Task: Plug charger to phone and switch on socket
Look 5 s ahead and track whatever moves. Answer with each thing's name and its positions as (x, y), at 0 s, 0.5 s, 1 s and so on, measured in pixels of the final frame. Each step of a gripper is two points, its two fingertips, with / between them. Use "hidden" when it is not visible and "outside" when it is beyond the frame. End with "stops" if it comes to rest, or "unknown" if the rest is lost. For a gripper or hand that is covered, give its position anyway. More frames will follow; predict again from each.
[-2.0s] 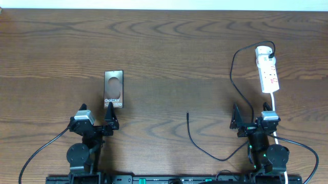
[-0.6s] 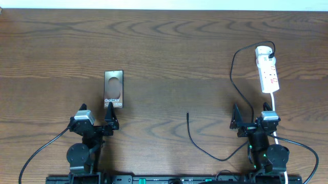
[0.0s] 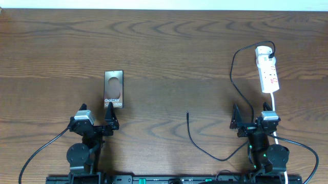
robot's left gripper: (88, 106)/(112, 104) (88, 106)/(112, 104) (88, 105)/(112, 104) (75, 79)/(103, 77) (80, 60)/(107, 59) (90, 74)/(114, 73) (95, 80)/(117, 78) (100, 86)/(122, 84) (105, 85)/(126, 85) (104, 89)/(125, 89) (104, 88)/(124, 88)

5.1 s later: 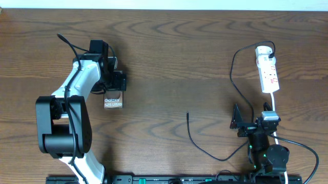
robot's left gripper: (104, 88)/(124, 88) (104, 90)/(125, 89) (104, 90)/(125, 90) (104, 91)/(126, 90) (104, 91)/(126, 91) (104, 93)/(126, 93) (104, 93)/(126, 93) (102, 94)/(124, 94) (107, 94)/(129, 96) (107, 94)/(129, 95) (107, 91)/(129, 93)

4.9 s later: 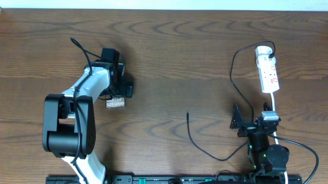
robot's left gripper: (107, 92)/(129, 94) (108, 91)/(129, 91) (107, 90)/(129, 89) (107, 88)/(129, 88) (107, 89)/(129, 88) (105, 89)/(127, 88) (105, 89)/(127, 88) (106, 89)/(127, 88) stops

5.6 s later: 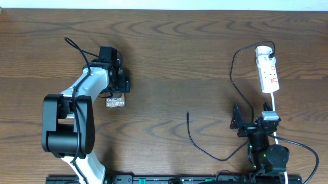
Galaxy S25 Ultra phone: (115, 89) (115, 89) (115, 89) (115, 89) (115, 89) (115, 89) (112, 81) (112, 73) (123, 66) (128, 57) (132, 59)
robot's left gripper: (107, 89)/(126, 88) (107, 89)/(126, 89) (108, 89)/(125, 89) (108, 89)/(125, 89) (108, 89)/(125, 89) (108, 89)/(125, 89) (108, 91)/(124, 90) (102, 73)/(120, 68) (119, 74)/(128, 59) (132, 65)/(128, 44) (136, 67)/(131, 45)

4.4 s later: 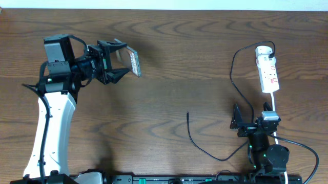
Galaxy S25 Ultra phone: (127, 57) (131, 59) (130, 63) (121, 73) (113, 83) (107, 89) (102, 92) (98, 94) (97, 95) (101, 94) (109, 94)
robot's left gripper: (129, 66)/(126, 45) (136, 67)/(131, 45) (135, 67)/(130, 44) (132, 65)/(128, 43) (115, 85)/(118, 66) (95, 101)/(102, 83) (91, 102)/(98, 85) (91, 102)/(98, 84) (91, 102)/(98, 85) (95, 103)/(98, 84) (106, 103)/(108, 84)
robot's right gripper: (236, 105)/(263, 103) (236, 105)/(263, 103) (236, 105)/(263, 103) (236, 105)/(263, 103) (236, 105)/(263, 103) (236, 105)/(263, 103) (235, 105)/(262, 103) (233, 100)/(259, 98) (206, 64)/(219, 64) (175, 68)/(177, 73) (144, 81)/(150, 85)

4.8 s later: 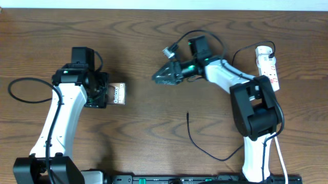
Galaxy S25 Ultra phone: (106, 94) (112, 94) (116, 93) (121, 94) (124, 94) (124, 94) stops
robot's left gripper: (103, 102)/(106, 84) (110, 103)/(110, 84) (113, 103)/(112, 85) (122, 104)/(120, 85) (123, 104)/(122, 86) (123, 104)/(120, 85) (123, 101)/(119, 83) (122, 102)/(118, 84) (122, 102)/(118, 84) (122, 103)/(117, 85) (120, 97)/(120, 96)
robot's right gripper: (152, 78)/(155, 81) (139, 81)/(146, 85) (128, 89)/(135, 92) (122, 92)/(130, 95) (121, 92)/(129, 95) (119, 88)/(127, 92) (118, 89)/(125, 93) (120, 90)/(124, 92) (121, 91)/(123, 92) (122, 91)/(122, 91) (123, 87)/(123, 88)

